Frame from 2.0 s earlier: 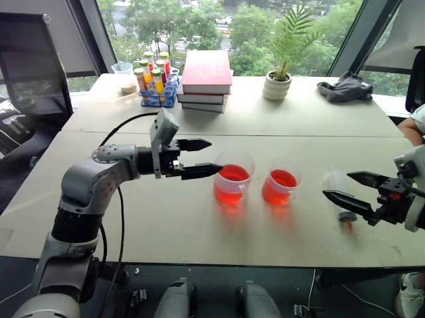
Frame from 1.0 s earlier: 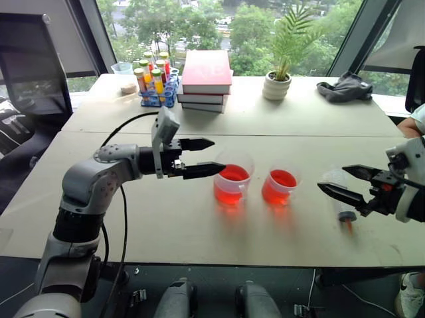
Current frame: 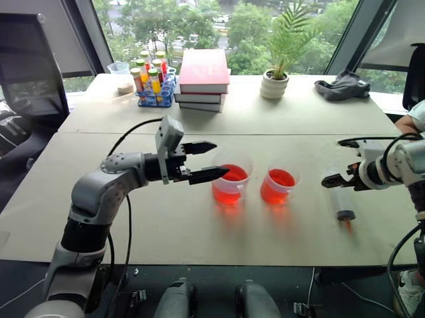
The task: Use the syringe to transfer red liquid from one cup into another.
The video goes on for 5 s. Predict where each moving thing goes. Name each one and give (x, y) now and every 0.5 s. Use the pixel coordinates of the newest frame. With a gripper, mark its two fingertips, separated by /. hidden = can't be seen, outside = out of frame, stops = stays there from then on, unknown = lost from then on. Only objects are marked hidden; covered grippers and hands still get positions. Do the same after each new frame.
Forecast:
large clear plastic syringe: (341, 195) (343, 195) (299, 76) (259, 124) (234, 156) (233, 156) (232, 152) (231, 148) (242, 141) (272, 128) (302, 116)
left gripper: (230, 170)/(217, 146) (221, 166)/(208, 142) (211, 142)/(199, 120) (225, 136)/(214, 113) (239, 134)/(229, 115) (241, 127)/(233, 121) (240, 122)/(232, 116) (238, 116)/(230, 110) (239, 115)/(230, 106) (241, 121)/(232, 106) (243, 126)/(235, 106)
right gripper: (321, 184)/(346, 172) (325, 186)/(334, 175) (286, 65)/(312, 60) (247, 116)/(269, 108) (220, 150)/(240, 140) (220, 150)/(239, 140) (219, 149)/(238, 140) (218, 148)/(237, 139) (229, 142)/(249, 133) (257, 128)/(279, 121) (284, 114)/(309, 108)

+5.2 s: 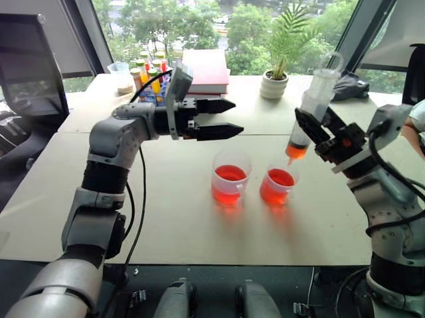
large clear plastic syringe: (313, 111) (300, 130) (296, 131) (293, 132) (288, 136) (290, 138) (293, 139) (293, 133) (308, 125) (346, 148) (335, 191)
left gripper: (244, 129)/(236, 105) (294, 112)/(283, 88) (316, 102)/(306, 86) (314, 103)/(307, 92) (307, 111)/(301, 97) (308, 114)/(302, 101) (309, 120)/(301, 104) (296, 127)/(282, 103) (262, 123)/(252, 102) (232, 145)/(221, 123) (222, 161)/(211, 139)
right gripper: (296, 109)/(321, 103) (284, 129)/(308, 123) (281, 130)/(305, 123) (278, 130)/(302, 124) (273, 133)/(297, 125) (276, 132)/(300, 124) (278, 132)/(303, 123) (279, 127)/(304, 117) (293, 115)/(318, 107) (332, 136)/(351, 130) (323, 175)/(343, 169)

